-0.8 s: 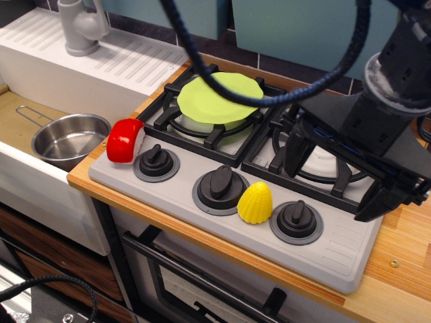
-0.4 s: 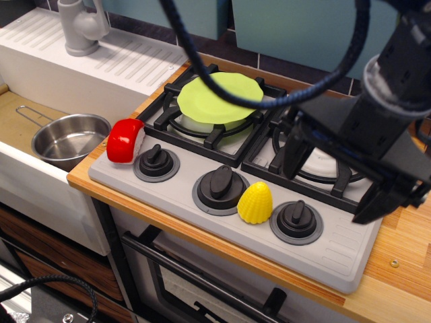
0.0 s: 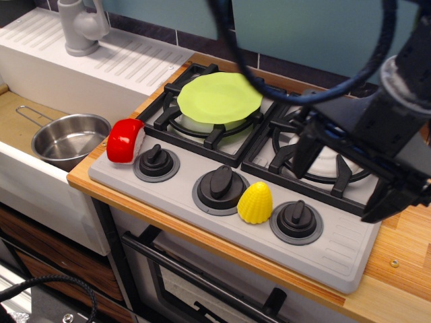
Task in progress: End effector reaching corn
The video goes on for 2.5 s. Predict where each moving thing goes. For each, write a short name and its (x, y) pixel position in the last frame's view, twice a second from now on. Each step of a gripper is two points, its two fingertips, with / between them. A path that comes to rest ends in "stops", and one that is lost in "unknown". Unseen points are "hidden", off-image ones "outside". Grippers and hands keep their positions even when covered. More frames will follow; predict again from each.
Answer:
black robot gripper: (298, 177)/(365, 221) (284, 171)/(346, 215) (271, 166)/(327, 208) (260, 165)/(314, 206) (249, 165)/(300, 206) (240, 166)/(288, 206)

